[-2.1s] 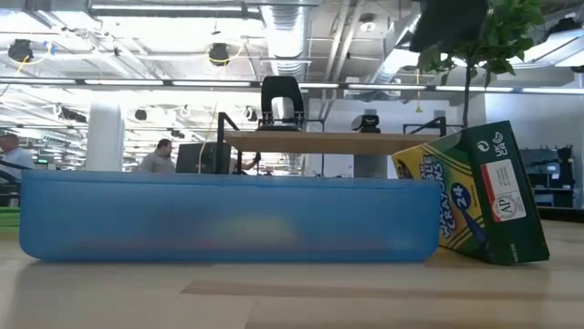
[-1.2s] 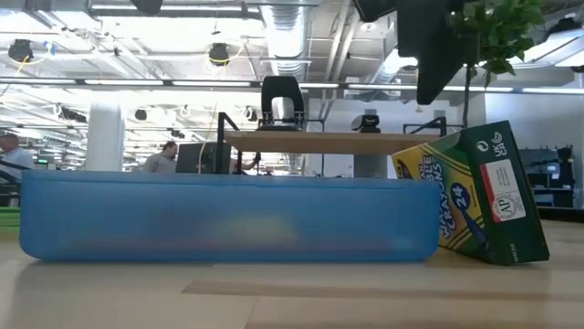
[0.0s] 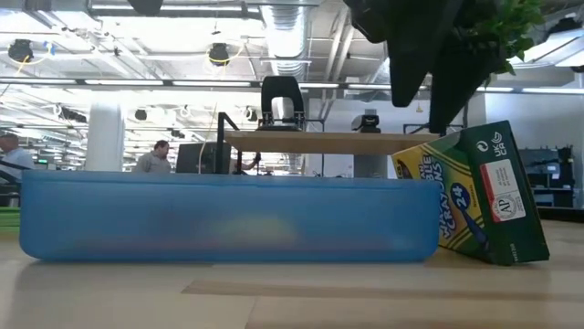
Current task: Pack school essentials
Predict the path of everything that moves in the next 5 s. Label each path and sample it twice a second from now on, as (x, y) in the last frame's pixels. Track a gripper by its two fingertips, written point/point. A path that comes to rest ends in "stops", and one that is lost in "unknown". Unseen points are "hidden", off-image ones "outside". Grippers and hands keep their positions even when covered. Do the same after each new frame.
Crayola crayon box: (474, 193) (475, 193) (478, 194) (497, 194) (498, 174) (421, 73) (360, 47) (329, 116) (320, 136) (312, 174) (306, 192)
robot's right gripper: (397, 112)/(434, 136) (400, 138)/(441, 157) (410, 185)/(449, 193) (426, 189)/(455, 195) (475, 196)/(486, 195) (468, 114)/(471, 118) outside/(338, 16) (313, 102)/(308, 117) (315, 101)/(298, 131) (293, 131)/(279, 152) (288, 147)/(280, 152)

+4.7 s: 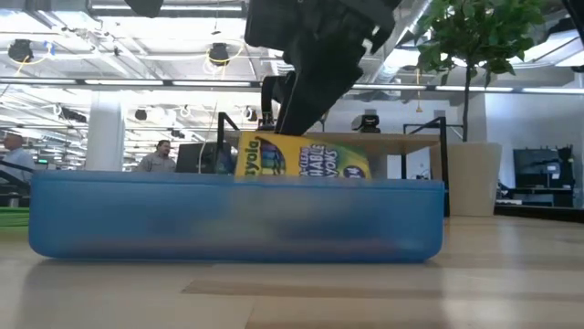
Crayola crayon box: (304, 183) (307, 198) (307, 198) (307, 200) (309, 206) (312, 213) stops
robot's right gripper: (284, 138)/(275, 150) (288, 147)/(280, 152) (311, 133)/(293, 147) (309, 167)/(303, 173) (323, 157)/(310, 169) (325, 152)/(314, 162) (423, 35)/(404, 61) outside outside outside outside

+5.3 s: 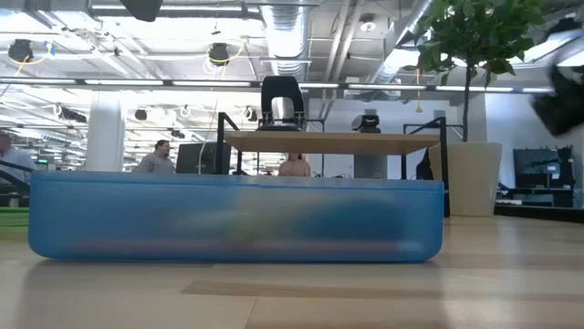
small blue eraser: hidden (387, 62) (375, 103) (359, 155) (355, 148) (336, 147) (298, 134) (288, 110) (281, 96) (284, 125) (287, 154)
robot's left gripper: outside outside outside outside outside outside outside outside (242, 55)/(240, 46) (241, 60)/(240, 52) (239, 68)/(237, 61)
robot's right gripper: outside (444, 84)/(444, 87) (348, 100)/(347, 106) (352, 170)/(349, 176) (358, 159)/(347, 178) (327, 165)/(325, 184) (292, 147)/(298, 161) (271, 114)/(281, 129) (269, 100)/(279, 121) (259, 94)/(272, 119) (249, 91)/(265, 118)

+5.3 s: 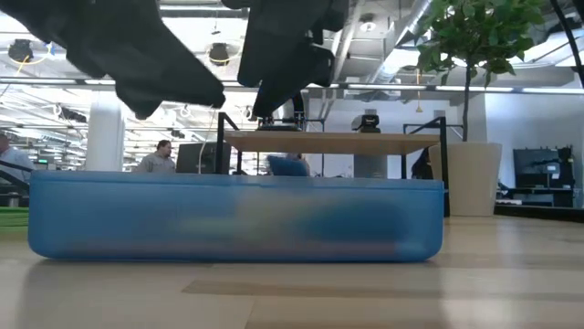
small blue eraser: (288, 171) (293, 182) stops
green sticky note pad: (14, 218) (14, 218) (14, 218) (14, 218) (14, 218) (14, 218) (12, 220) (9, 224) (6, 229) stops
robot's left gripper: (224, 99)/(223, 93) (160, 82)/(154, 75) (73, 173)/(59, 168) (48, 220)/(26, 228) (38, 232)/(18, 244) (28, 222)/(14, 228) (2, 223)/(1, 223) (34, 178)/(34, 178) (71, 100)/(71, 100) (34, 125)/(21, 123) (9, 188)/outside
robot's right gripper: (246, 86)/(262, 115) (288, 95)/(295, 120) (304, 87)/(306, 110) (306, 87)/(307, 110) (305, 86)/(306, 110) (306, 85)/(308, 109) (306, 85)/(308, 109) (306, 85)/(308, 109) (308, 87)/(309, 110) (314, 86)/(314, 110) (314, 86)/(313, 110)

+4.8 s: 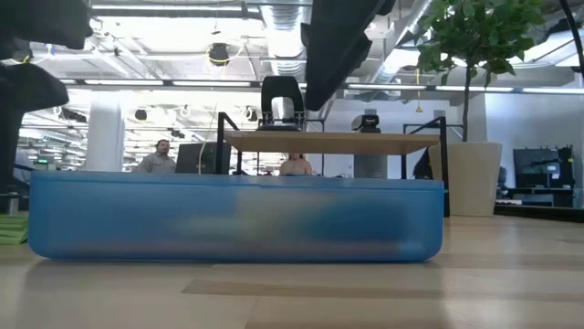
green sticky note pad: (5, 229) (5, 229) (4, 232) (7, 225) (23, 187) (78, 106) (150, 115) (164, 188) (157, 213) stops
robot's left gripper: outside (16, 195)/outside (0, 238)/outside outside outside (66, 76)/(66, 76) (167, 104)/(167, 104) (169, 132)/(165, 132) (220, 69)/(207, 65) outside (149, 65)/(143, 56)
robot's right gripper: (314, 86)/(313, 110) (313, 86)/(313, 110) (310, 85)/(311, 110) (310, 85)/(311, 110) (310, 85)/(311, 110) (324, 94)/(322, 115) (358, 17)/(352, 45) (376, 4)/(366, 32) (370, 7)/(361, 31) (373, 8)/(361, 32) (388, 100)/(385, 114)

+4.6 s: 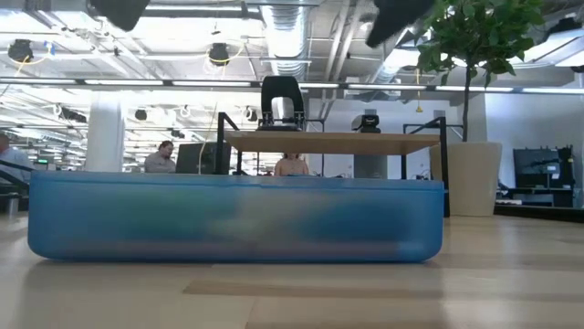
translucent blue pencil case: (236, 218) (236, 218) (236, 218) (236, 218) (236, 218) (237, 218) (240, 222) (244, 227) (245, 228) (245, 228) (261, 226)
Crayola crayon box: (312, 213) (312, 213) (312, 213) (312, 213) (312, 213) (314, 213) (340, 216) (366, 220) (370, 220) stops
green sticky note pad: (157, 213) (157, 213) (157, 213) (157, 213) (157, 213) (156, 213) (149, 216) (142, 219) (141, 219) (141, 219) (151, 217)
robot's left gripper: outside (144, 104)/(140, 97) (131, 182)/(131, 179) (144, 197)/(144, 197) (151, 198)/(151, 198) (163, 216)/(163, 216) (182, 216)/(182, 216) (198, 180)/(198, 180) (191, 150)/(191, 150) (110, 192)/(110, 192) (144, 238)/(144, 238)
robot's right gripper: (377, 22)/(366, 46) (390, 142)/(390, 148) (378, 207)/(379, 207) (363, 218)/(364, 218) (358, 215)/(358, 216) (355, 214)/(356, 215) (345, 207)/(346, 207) (334, 174)/(335, 175) (344, 125)/(344, 126) (405, 215)/(405, 215) (402, 227)/(402, 227)

